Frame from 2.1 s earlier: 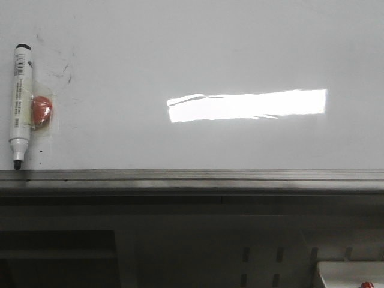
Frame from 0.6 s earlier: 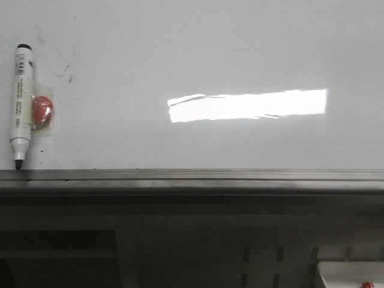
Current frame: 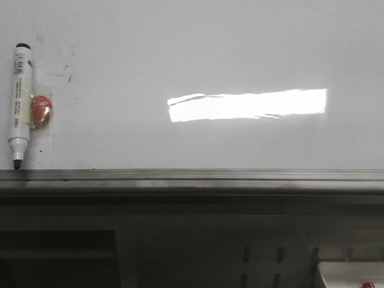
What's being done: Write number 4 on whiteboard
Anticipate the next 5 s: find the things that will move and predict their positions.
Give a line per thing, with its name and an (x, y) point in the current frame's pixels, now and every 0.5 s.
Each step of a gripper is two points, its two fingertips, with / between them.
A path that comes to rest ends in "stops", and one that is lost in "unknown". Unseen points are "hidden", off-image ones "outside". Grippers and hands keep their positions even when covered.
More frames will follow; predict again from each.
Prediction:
white marker with taped red magnet: (23, 106) (23, 106) (23, 106) (23, 106) (27, 105) (47, 91) (79, 64) (97, 61) (96, 61) (128, 3) (125, 22)
robot's left gripper: outside outside outside outside (24, 123)/(56, 121) (53, 124)/(60, 125) (92, 79)/(96, 89) (96, 82)/(100, 94) (95, 80)/(100, 97) outside/(22, 37) outside/(5, 29)
robot's right gripper: outside outside outside outside outside outside (286, 1)/(308, 10) outside/(157, 9) (125, 25)/(141, 26) outside outside

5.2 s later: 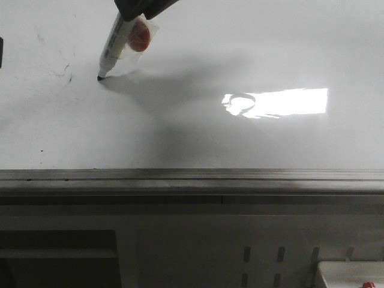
white marker with taped red magnet: (124, 30) (152, 30) (147, 6) (143, 19) (142, 48) (73, 41) (54, 46) (53, 48) (46, 50) (16, 59) (17, 71)
robot's left gripper: outside/(5, 29) outside/(5, 29) outside/(5, 29) outside/(5, 29) outside/(6, 30) outside/(31, 21) (52, 65)/(69, 87) (65, 77)/(70, 85) (65, 77)/(70, 85) (29, 89)/(37, 88) (47, 122)/(56, 118)
robot's right gripper: (140, 5)/(151, 5) (167, 7)/(177, 7) outside outside (155, 23)/(165, 22) outside (67, 3)/(83, 3) (58, 4)/(76, 5) (58, 4)/(76, 5) outside outside

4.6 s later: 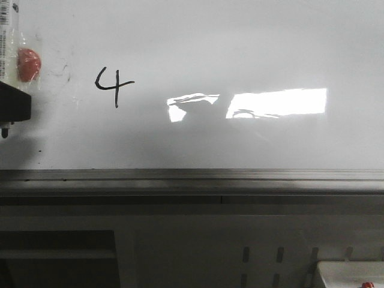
white marker with taped red magnet: (10, 61) (19, 73) (28, 85) (31, 89) (31, 89) (31, 89) (31, 89) (31, 89) (31, 89) (29, 90) (28, 90)
robot's left gripper: (31, 95)/(39, 92) (47, 122)/(56, 118) (26, 93)/(61, 77) outside stops

